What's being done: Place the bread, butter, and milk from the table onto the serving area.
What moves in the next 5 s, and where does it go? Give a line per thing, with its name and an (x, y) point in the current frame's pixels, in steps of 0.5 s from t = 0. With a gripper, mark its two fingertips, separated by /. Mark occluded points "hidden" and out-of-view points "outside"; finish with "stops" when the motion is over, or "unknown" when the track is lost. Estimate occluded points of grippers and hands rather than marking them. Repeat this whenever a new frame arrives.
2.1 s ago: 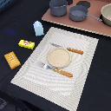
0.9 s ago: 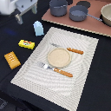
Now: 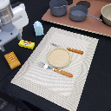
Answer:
golden bread loaf: (12, 60) (12, 60) (12, 60) (12, 60) (12, 60) (12, 60) (9, 57) (14, 48) (29, 39) (45, 39) (53, 45)
gripper: (3, 47)/(18, 38) (0, 56)/(16, 46) (2, 59)/(16, 50) (3, 62)/(17, 53) (5, 63)/(18, 55) (8, 62)/(16, 56) (3, 58)/(12, 53) (7, 50)/(17, 43) (23, 40)/(32, 34) (38, 42)/(45, 35) (48, 47)/(55, 40)

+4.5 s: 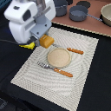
golden bread loaf: (45, 39) (53, 45) (58, 50) (60, 54) (61, 57) stops
gripper: (38, 42)/(45, 35) (48, 47)/(55, 40) (53, 51)/(60, 45) (54, 55)/(61, 50) (57, 57)/(65, 52) (56, 56)/(69, 49) (55, 48)/(69, 40) (47, 42)/(61, 35) (40, 39)/(54, 33) (34, 40)/(48, 34) (29, 41)/(41, 34)

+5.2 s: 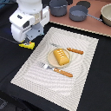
yellow butter box: (27, 44) (27, 44) (27, 44) (27, 44) (26, 44) (26, 43) (28, 40) (32, 44) (35, 49) (37, 57) (38, 64)
gripper: (29, 41)/(40, 33) (29, 44)/(36, 34) (26, 46)/(32, 36) (25, 49)/(31, 39) (26, 48)/(31, 41) (27, 46)/(29, 42) (28, 41)/(30, 37) (32, 44)/(35, 40) (35, 52)/(38, 47) (36, 60)/(39, 55) (36, 68)/(40, 63)

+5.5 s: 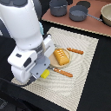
yellow butter box: (40, 70) (43, 75) (45, 79) stops
gripper: (39, 74)/(44, 69) (43, 80)/(48, 75) (45, 82)/(54, 73) (45, 76)/(57, 63) (43, 62)/(54, 49) (39, 49)/(49, 38) (38, 40)/(46, 30) (38, 29)/(45, 20) (39, 21)/(43, 12) (42, 21)/(42, 12) (42, 24)/(43, 15)

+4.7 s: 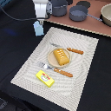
light blue milk carton: (39, 29) (39, 29) (39, 29) (38, 29) (38, 28) (38, 28) (41, 26) (47, 22) (53, 19) (58, 21) (63, 27)
gripper: (42, 22)/(42, 13) (43, 25)/(43, 16) (42, 27)/(42, 18) (40, 28)/(40, 19) (37, 29)/(38, 20) (37, 30)/(38, 21) (37, 29)/(38, 23) (42, 21)/(43, 15) (51, 17)/(51, 12) (58, 18)/(58, 12) (65, 22)/(65, 16)

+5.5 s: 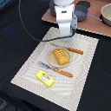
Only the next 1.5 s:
light blue milk carton: (68, 33) (66, 36) stops
gripper: (67, 33)/(67, 26) (65, 37)/(65, 31) (68, 34)/(71, 24) (71, 20)/(74, 11)

